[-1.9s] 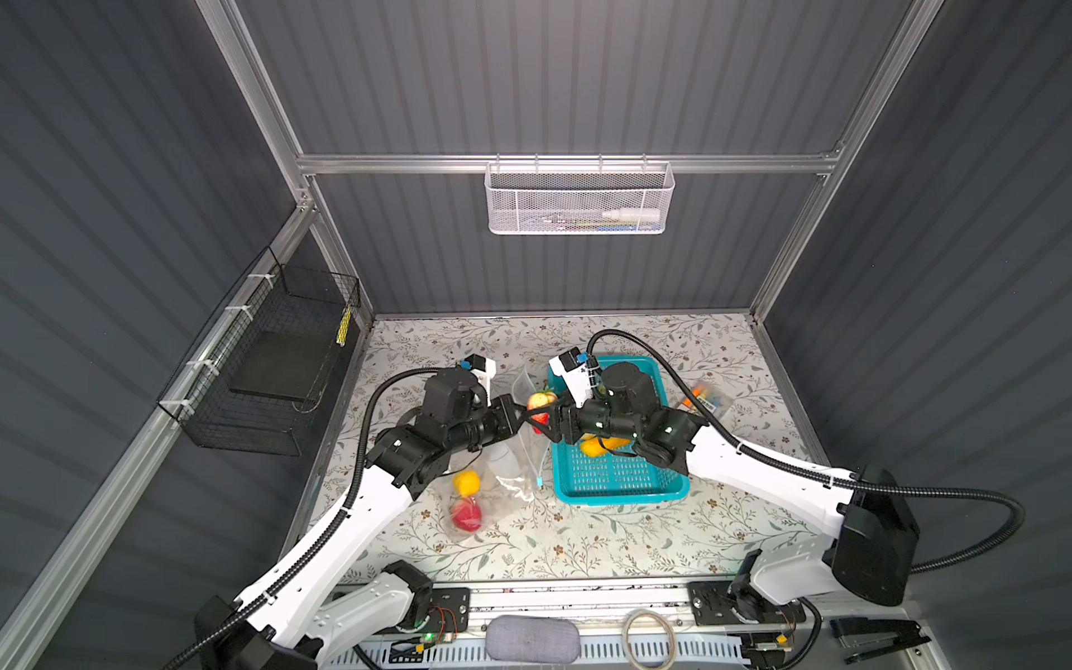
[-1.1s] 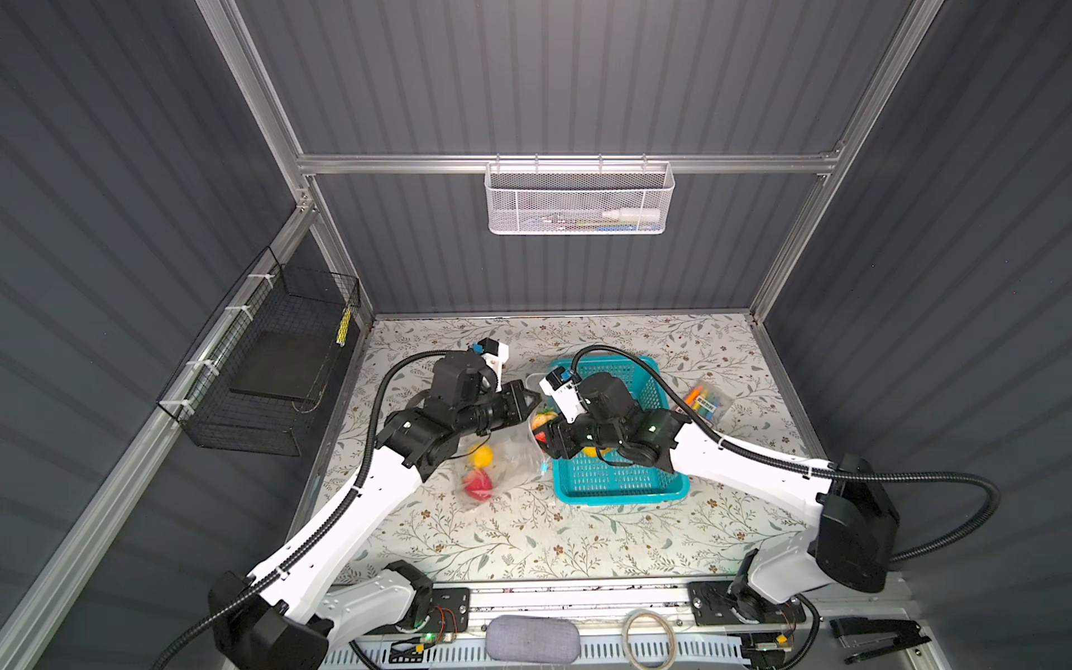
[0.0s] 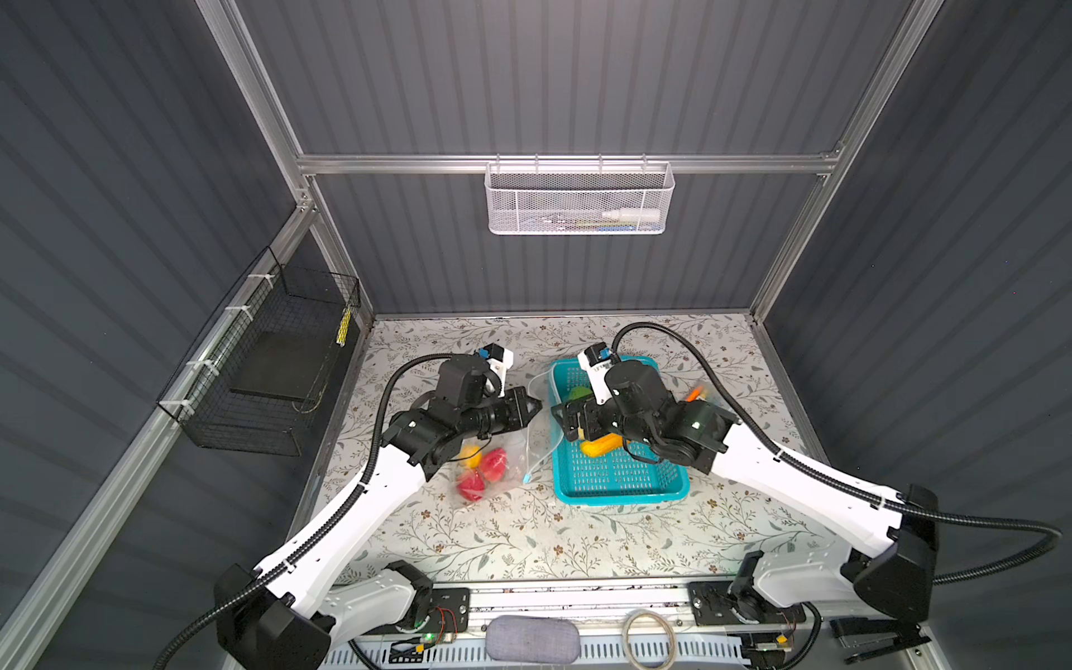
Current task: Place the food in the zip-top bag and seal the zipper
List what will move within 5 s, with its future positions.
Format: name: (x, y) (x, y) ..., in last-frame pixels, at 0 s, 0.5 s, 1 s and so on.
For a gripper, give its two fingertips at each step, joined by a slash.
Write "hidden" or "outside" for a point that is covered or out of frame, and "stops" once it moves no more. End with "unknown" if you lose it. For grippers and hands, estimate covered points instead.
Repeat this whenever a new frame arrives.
long orange fruit: (606, 442) (606, 442) (606, 442) (606, 442) (606, 442) (618, 449) (621, 451) (623, 447) (623, 409) (593, 382) (561, 397)
right gripper: (558, 425)/(553, 409) (626, 417)/(625, 399) (618, 449)/(621, 425) (610, 446)/(610, 427) (610, 447)/(606, 429) (624, 451)/(609, 438) (630, 452)/(610, 442) (633, 449)/(611, 440) (618, 407)/(621, 401) (586, 378)/(596, 380) (554, 394)/(564, 396)

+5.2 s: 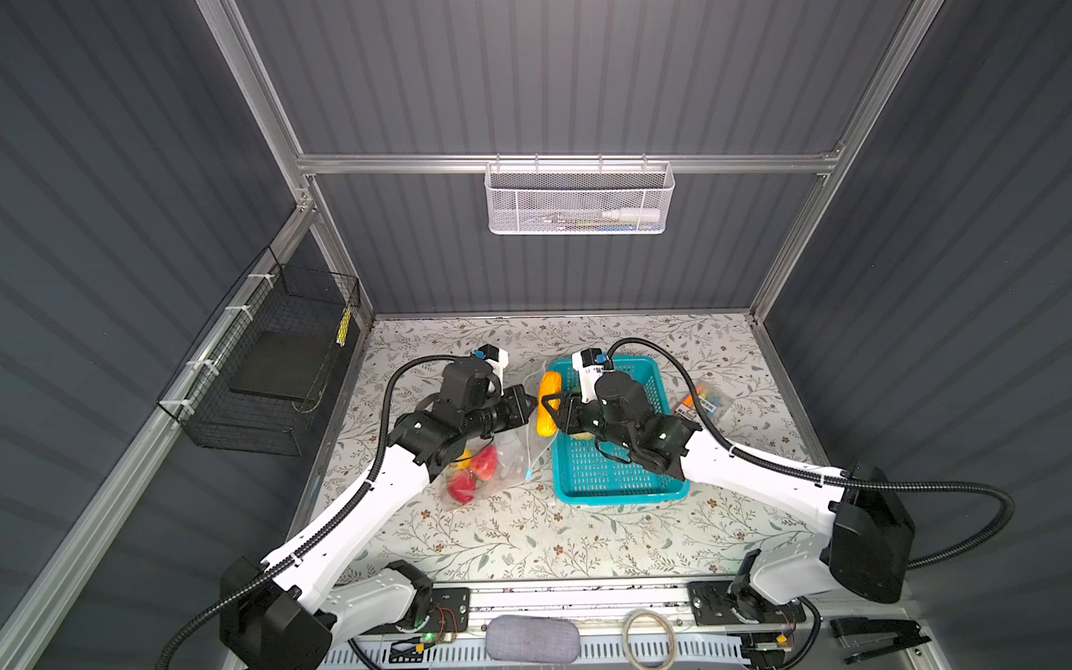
long orange fruit: (548, 404) (539, 425) (506, 442) (492, 447) stops
right gripper: (541, 400)/(551, 402) (531, 424)/(543, 417) (536, 430)/(533, 414) (559, 412)/(556, 394) (588, 422)/(587, 401) (610, 429)/(609, 406) (604, 425)/(601, 402) stops

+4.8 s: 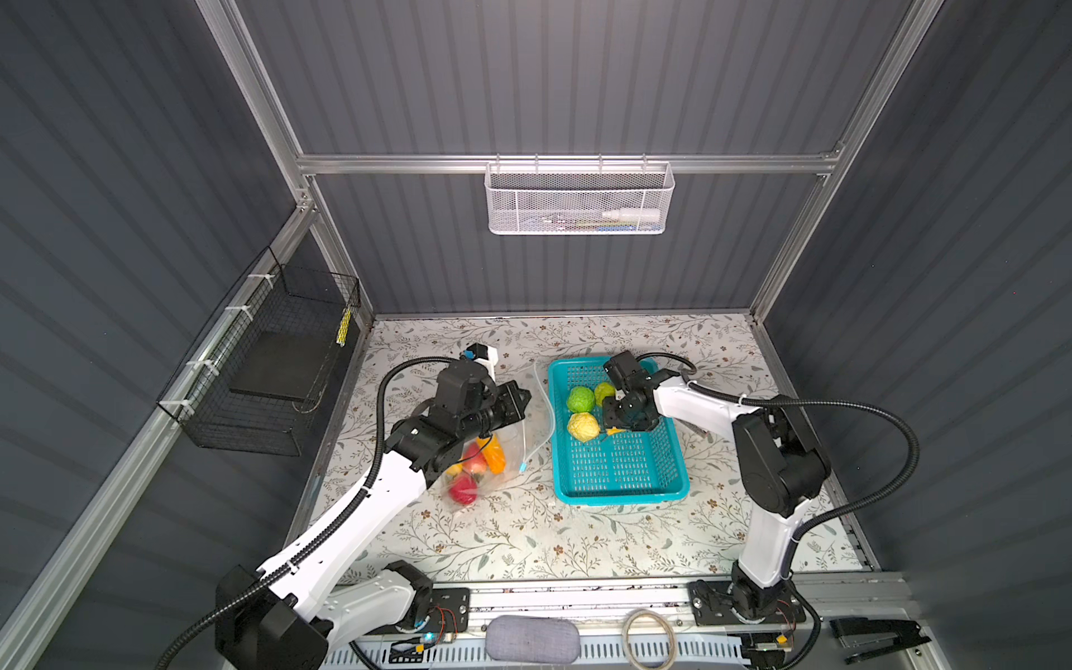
small yellow pepper: (615, 422) (613, 404) (584, 403) (554, 418) (526, 435) (513, 442) stops
pale yellow lemon: (583, 425) (583, 425) (583, 425) (583, 425) (583, 425) (583, 425) (583, 425) hidden hidden hidden (586, 404)
right gripper: (606, 430)/(606, 409) (604, 405)/(610, 394) (571, 402)/(582, 394) (544, 420)/(553, 407) (538, 429)/(537, 413) (567, 419)/(561, 402) (585, 438)/(580, 415) (586, 442)/(575, 419) (586, 439)/(575, 418) (586, 436)/(576, 416) (574, 417)/(583, 402)

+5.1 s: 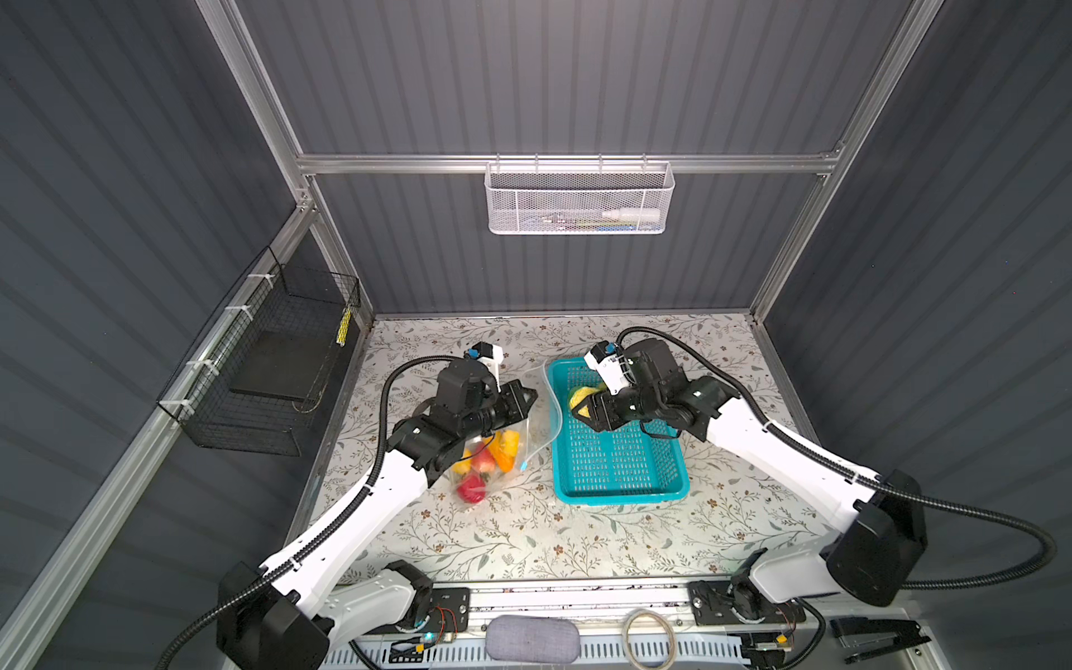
pale yellow lemon: (586, 404) (561, 404) (538, 416) (525, 427) (524, 427) (524, 428) (522, 429) (521, 429) (521, 429) (509, 434) (509, 434)
right gripper: (571, 412)/(585, 399) (546, 413)/(560, 397) (531, 421)/(540, 404) (537, 421)/(533, 404) (562, 415)/(554, 398) (580, 406)/(574, 387) (578, 400)/(577, 380) (571, 407)/(569, 385) (571, 407)/(571, 387) (580, 399)/(578, 380) (562, 405)/(568, 391)

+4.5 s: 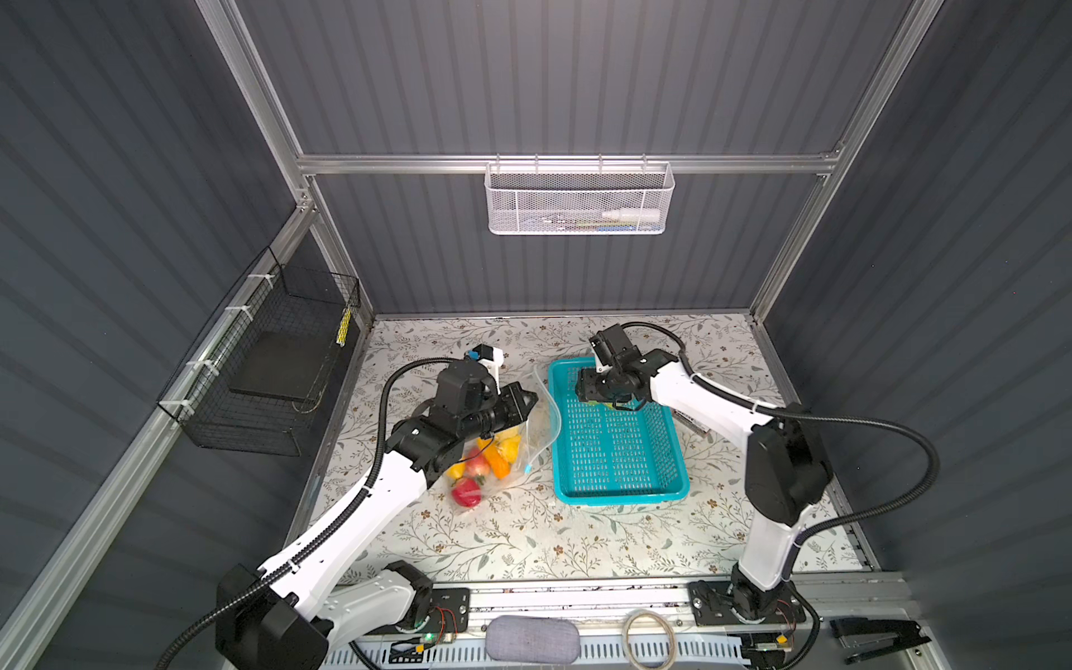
clear zip-top bag: (503, 435) (503, 435) (503, 435) (503, 435) (505, 435) (506, 435) (506, 435) (506, 429) (507, 405) (510, 413) (510, 417)
red apple: (466, 492) (466, 492) (466, 492) (466, 492) (468, 491) (471, 491) (471, 490) (478, 484) (498, 465) (515, 470) (495, 476)
round yellow-orange fruit: (456, 467) (456, 467) (456, 467) (456, 467) (456, 467) (459, 466) (460, 465) (466, 459) (484, 441) (502, 445) (484, 449)
red and yellow peach: (476, 464) (476, 464) (477, 464) (477, 464) (478, 464) (481, 464) (481, 462) (487, 456) (505, 439) (523, 448) (508, 451)
long orange fruit: (494, 457) (494, 457) (494, 457) (494, 457) (495, 457) (498, 456) (498, 455) (502, 450) (512, 431) (527, 428) (513, 433)
small yellow pepper: (509, 449) (510, 449) (511, 449) (511, 449) (510, 450) (513, 449) (513, 451) (510, 444) (493, 416) (518, 421) (499, 430)
pale yellow lemon: (509, 434) (509, 434) (509, 434) (509, 434) (507, 433) (506, 432) (503, 432) (503, 427) (502, 412) (511, 413) (503, 419)
round green fruit: (591, 389) (575, 398) (559, 408) (551, 412) (545, 434) (543, 430) (531, 431) (528, 428) (520, 409) (503, 446) (488, 457)
left gripper: (536, 395)/(536, 400) (538, 395)/(538, 400) (539, 395)/(539, 400) (539, 395)/(539, 400) (539, 395)/(539, 400) (538, 394)/(538, 399) (535, 393)/(535, 398) (515, 386)/(515, 391) (472, 371)/(472, 376) (477, 384)/(477, 389) (492, 380)/(492, 385)
right gripper: (580, 399)/(578, 380) (562, 405)/(568, 391) (545, 412)/(558, 401) (536, 415)/(549, 405) (541, 422)/(538, 406) (556, 418)/(549, 404) (563, 418)/(563, 415) (562, 404)/(562, 401) (552, 382)/(552, 378) (546, 390)/(546, 385) (562, 394)/(561, 387)

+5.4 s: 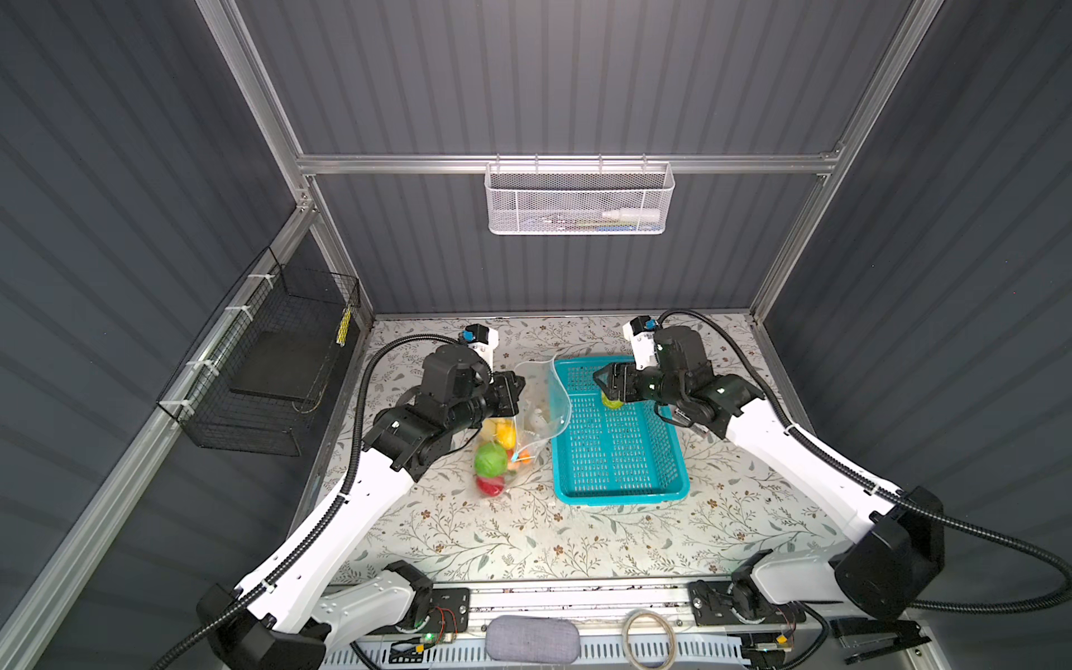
right gripper: (598, 387)/(593, 372) (595, 394)/(590, 378) (592, 401)/(587, 385) (598, 419)/(590, 404) (599, 415)/(591, 400) (595, 409)/(585, 392) (596, 423)/(586, 407) (599, 430)/(589, 415) (601, 424)/(591, 409) (602, 415)/(591, 400) (611, 403)/(600, 388)

